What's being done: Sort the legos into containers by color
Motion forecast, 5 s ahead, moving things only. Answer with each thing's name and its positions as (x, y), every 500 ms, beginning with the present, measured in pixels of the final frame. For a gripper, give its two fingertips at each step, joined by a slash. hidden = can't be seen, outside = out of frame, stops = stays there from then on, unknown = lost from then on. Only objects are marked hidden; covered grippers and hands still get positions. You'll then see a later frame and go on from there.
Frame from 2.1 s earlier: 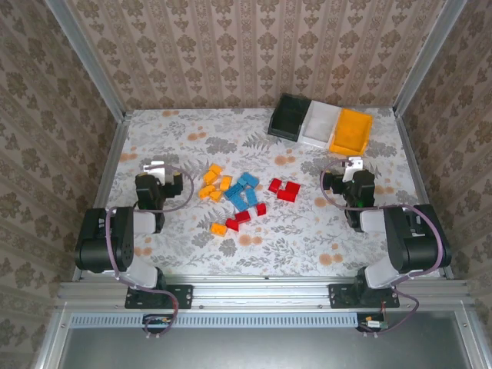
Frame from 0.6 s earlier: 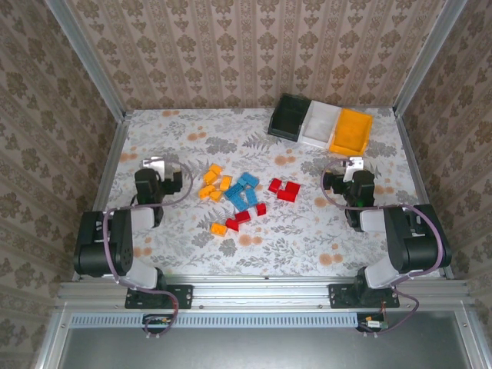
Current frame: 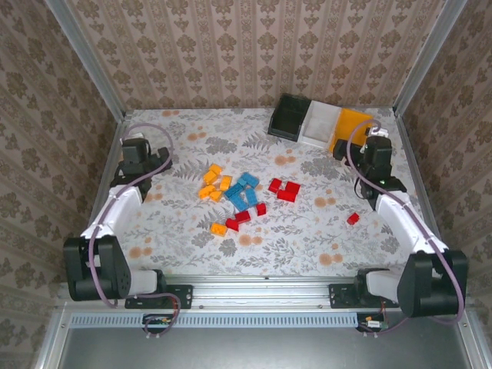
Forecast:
black bin: (289, 118) (289, 118) (289, 118) (289, 118) (289, 118) (289, 118) (289, 118) (289, 118) (289, 118) (289, 118) (278, 124)
white bin: (320, 125) (320, 125) (320, 125) (320, 125) (320, 125) (320, 125) (320, 125) (320, 125) (320, 125) (319, 125) (308, 131)
yellow bin: (351, 132) (351, 132) (351, 132) (351, 132) (351, 132) (351, 132) (351, 132) (351, 132) (351, 133) (349, 135) (338, 141)
small red lego brick: (353, 219) (353, 219) (353, 219) (353, 219) (353, 219) hidden hidden hidden hidden hidden (340, 144)
robot's left gripper: (135, 163)/(162, 154) (172, 179)/(197, 173) (192, 193)/(217, 191) (195, 196)/(219, 194) (197, 195)/(221, 194) (196, 195)/(220, 194) (196, 195)/(220, 194) (198, 195)/(222, 193) (200, 197)/(223, 195) stops
robot's right gripper: (342, 143)/(369, 151) (320, 176)/(345, 185) (326, 206)/(351, 216) (344, 214)/(362, 226) (345, 214)/(360, 224) (349, 218)/(357, 224) (354, 199)/(360, 203) (353, 150)/(358, 154) (345, 137)/(350, 140) (343, 137)/(348, 140) (333, 154)/(338, 157)

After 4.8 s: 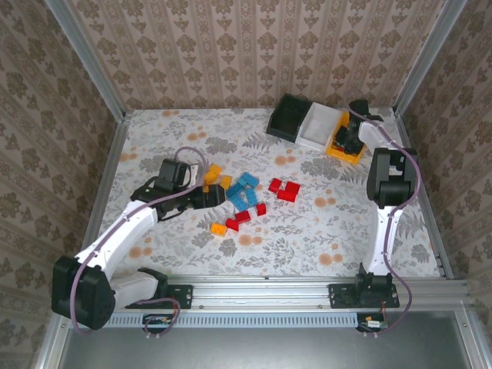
black bin: (289, 118) (260, 132) (239, 140) (228, 141) (227, 148) (229, 153) stops
white bin: (318, 127) (291, 138) (272, 145) (263, 145) (262, 149) (263, 153) stops
yellow bin: (347, 138) (323, 146) (305, 151) (298, 149) (297, 151) stops
small red lego brick: (340, 144) hidden hidden (296, 156) hidden hidden (304, 148) (304, 148) (304, 148) (304, 148) hidden
yellow lego brick: (215, 169) (215, 169) (214, 171) (209, 175) stops
robot's right gripper: (338, 146)/(343, 149) (319, 159)/(324, 161) (288, 166)/(296, 168) (288, 157)/(302, 159) (289, 156)/(297, 158) (289, 161)/(300, 163) (290, 191)/(304, 193) (278, 194)/(300, 197) (278, 194)/(298, 196) (283, 195)/(299, 197) (287, 193)/(303, 195)

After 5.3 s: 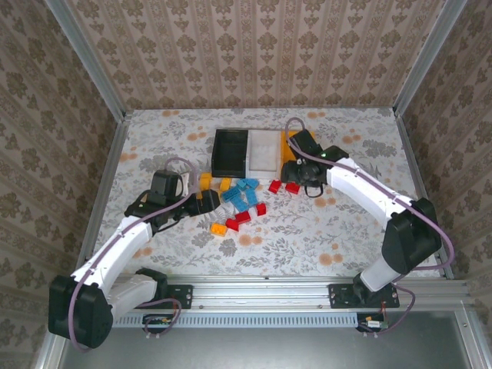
robot's right gripper: (288, 176)/(305, 179) (293, 152)/(310, 154) (292, 160)/(308, 162) (291, 159)/(306, 162) (289, 158)/(307, 161) (290, 156)/(311, 159) (286, 185)/(309, 188) (284, 192)/(304, 194) (287, 185)/(302, 187) (291, 185)/(303, 187) (294, 176)/(306, 179)

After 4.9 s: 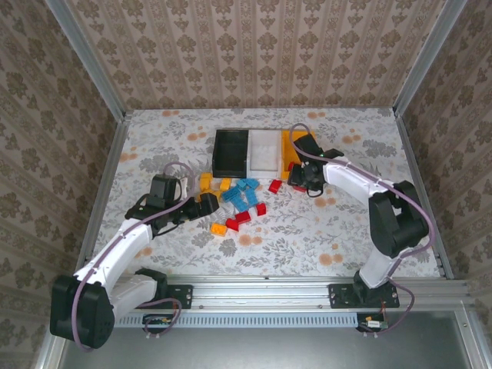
red lego brick: (299, 186) (296, 166) (295, 158) (297, 158) stops
yellow lego brick: (218, 229) (218, 229) (218, 229) (218, 229) (218, 229) hidden hidden hidden hidden hidden (234, 155)
robot's left gripper: (196, 211)/(217, 204) (195, 210)/(215, 203) (192, 214)/(212, 205) (202, 227)/(222, 226) (203, 232)/(223, 234) (207, 229)/(227, 233) (210, 230)/(223, 233) (209, 222)/(220, 224) (194, 205)/(205, 204) (207, 160)/(218, 158) (224, 147)/(236, 147)
robot's right gripper: (294, 181)/(306, 184) (290, 152)/(302, 154) (287, 154)/(304, 157) (290, 154)/(310, 159) (296, 173)/(315, 178) (295, 176)/(314, 182) (289, 178)/(309, 184) (263, 194)/(284, 195) (251, 210)/(271, 205) stops

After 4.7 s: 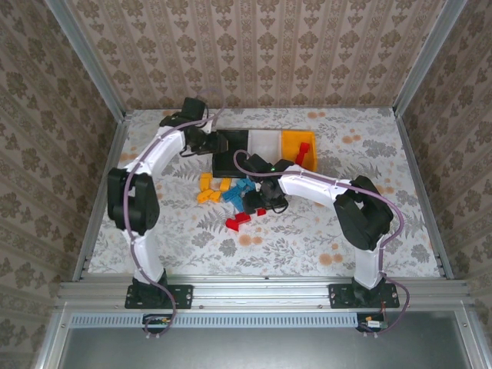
small red lego brick: (261, 209) (261, 209) hidden hidden hidden hidden hidden hidden (291, 163) (292, 162) hidden
robot's left gripper: (214, 150)/(224, 149) (222, 148)/(237, 148) (210, 156)/(228, 156) (196, 183)/(215, 183) (188, 199)/(209, 198) (191, 208)/(211, 207) (196, 210)/(216, 209) (205, 208)/(225, 206) (209, 210)/(228, 208) (214, 216)/(234, 216) (212, 217)/(232, 217)
robot's right gripper: (251, 211)/(271, 206) (252, 212)/(271, 209) (255, 212)/(269, 210) (260, 211)/(268, 209) (274, 211)/(282, 210) (295, 195)/(303, 195) (292, 160)/(301, 161) (289, 152)/(302, 154) (292, 155)/(309, 158) (280, 197)/(299, 196) (268, 194)/(285, 196)

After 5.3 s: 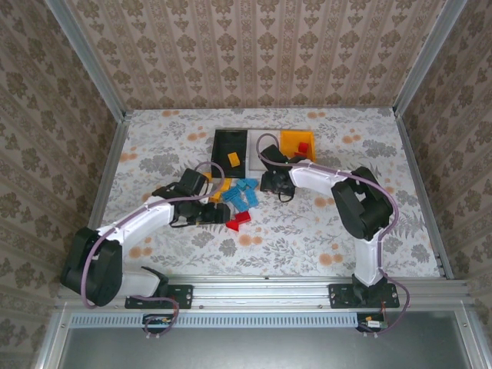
small red lego brick: hidden (275, 187) hidden hidden hidden (296, 151) stops
robot's left gripper: (207, 219)/(227, 218) (207, 220)/(226, 219) (207, 221)/(226, 219) (207, 220)/(227, 219) (209, 221)/(228, 219) (209, 223)/(228, 221) (209, 223)/(228, 222) (209, 224)/(228, 222) (195, 217)/(215, 213) (192, 199)/(210, 197) (195, 197)/(210, 196)
robot's right gripper: (267, 187)/(283, 189) (271, 184)/(284, 186) (276, 186)/(284, 187) (288, 193)/(295, 195) (295, 152)/(303, 154) (292, 145)/(299, 147) (292, 144)/(299, 146) (289, 144)/(301, 146) (290, 154)/(303, 158) (287, 170)/(300, 173) (287, 172)/(300, 176)

